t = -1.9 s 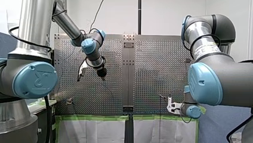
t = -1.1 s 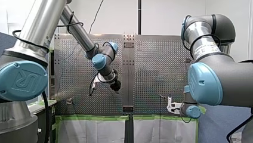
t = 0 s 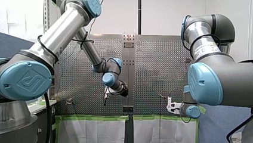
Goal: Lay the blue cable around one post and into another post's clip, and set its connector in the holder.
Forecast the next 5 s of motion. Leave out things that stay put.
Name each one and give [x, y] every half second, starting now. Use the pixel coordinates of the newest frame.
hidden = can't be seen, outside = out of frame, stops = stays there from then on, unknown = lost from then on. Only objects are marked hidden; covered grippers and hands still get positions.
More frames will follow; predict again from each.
robot's left gripper: [127, 94] [128, 97] [127, 107] [127, 115] [127, 121] [126, 116] [129, 111] [128, 112] stops

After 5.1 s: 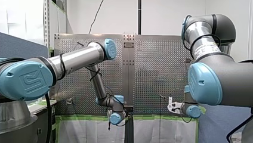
blue cable: [125, 108] [125, 108] [125, 108] [125, 108] [126, 107] [128, 106] [129, 104] [130, 103] [131, 102] stops
robot's left gripper: [126, 112] [127, 112] [127, 112] [130, 113] [137, 109] [140, 109] [142, 105] [144, 105] [150, 102] [149, 105] [148, 105]
robot's right gripper: [177, 106] [177, 106] [177, 106] [179, 106] [183, 106] [187, 103] [190, 101] [193, 100] [193, 98] [194, 96] [196, 94]

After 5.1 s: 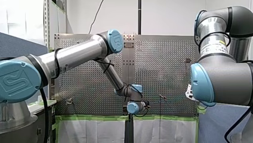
robot's left gripper: [148, 104] [146, 103] [147, 102] [146, 104] [146, 104] [146, 103] [148, 108] [152, 100] [152, 99] [147, 101] [146, 102]

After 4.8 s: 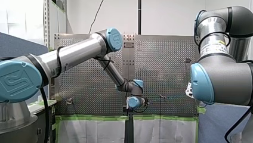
robot's left gripper: [146, 102] [147, 102] [147, 104] [147, 103] [149, 105] [150, 102] [149, 102] [148, 100] [144, 97] [145, 98] [142, 97]
robot's right gripper: [196, 92] [195, 92] [195, 92] [196, 92] [195, 93] [195, 91] [192, 91] [193, 96] stops

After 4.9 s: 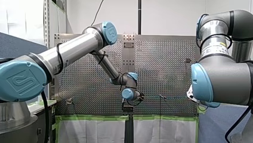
robot's left gripper: [142, 97] [144, 98] [143, 97] [142, 98] [142, 100] [142, 101] [142, 101] [142, 103] [141, 102] [141, 100] [141, 99]

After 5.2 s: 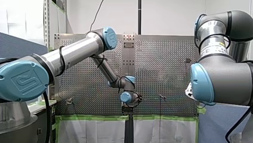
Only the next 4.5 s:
blue cable: [132, 97] [132, 97] [132, 96] [132, 95] [131, 94] stops
robot's left gripper: [140, 99] [140, 99] [138, 98] [137, 96] [136, 95] [136, 95] [135, 94] [135, 92] [134, 92] [135, 94]
robot's right gripper: [192, 95] [193, 94] [194, 94] [193, 95] [193, 92] [198, 90] [201, 91] [203, 89] [203, 90] [202, 91]

